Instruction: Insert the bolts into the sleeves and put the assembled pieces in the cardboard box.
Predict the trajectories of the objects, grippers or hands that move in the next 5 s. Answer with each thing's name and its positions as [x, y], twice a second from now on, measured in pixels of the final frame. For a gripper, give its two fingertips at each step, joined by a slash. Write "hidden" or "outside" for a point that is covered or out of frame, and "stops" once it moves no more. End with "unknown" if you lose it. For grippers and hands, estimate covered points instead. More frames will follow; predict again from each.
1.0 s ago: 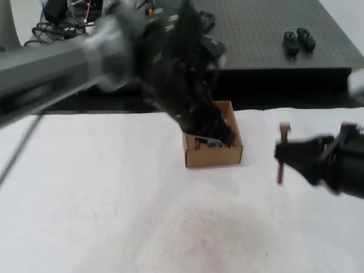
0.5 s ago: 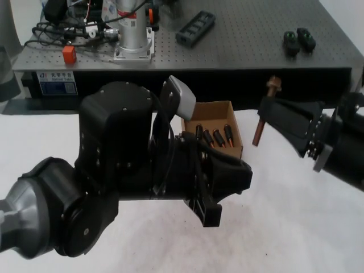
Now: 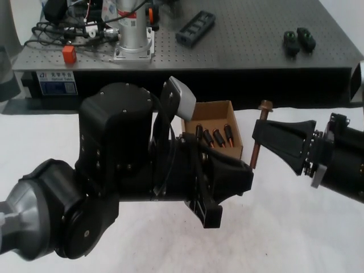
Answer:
copper-colored bolt: [260, 134] [257, 136] [255, 137] [240, 131] [222, 123] [204, 115] [199, 131] [196, 143] [198, 144] stops
black sleeve: [243, 180] [245, 179] [247, 178] [235, 159] [219, 135] [204, 112] [200, 128] [197, 142] [199, 142] stops
assembled bolt and sleeve: [198, 137] [198, 137] [198, 137] [198, 137] [198, 137] [198, 137] [193, 135] [191, 134] [194, 136] stops
left gripper: [251, 179]/[243, 175] [252, 177]/[245, 173] [253, 176]/[246, 172] [239, 158]/[235, 155] [220, 136]/[222, 134] [201, 114]/[208, 114] [194, 93]/[206, 94] [179, 85]/[193, 85] [126, 131]/[134, 129] [90, 194]/[83, 190] [88, 223]/[82, 221]
right gripper: [255, 130]/[257, 134] [252, 132]/[254, 135] [250, 134]/[252, 137] [257, 150]/[259, 153] [267, 169]/[269, 172] [276, 188]/[278, 191] [275, 188]/[277, 191] [280, 184]/[282, 187] [309, 173]/[311, 177] [336, 201]/[338, 205] [326, 223]/[328, 227]

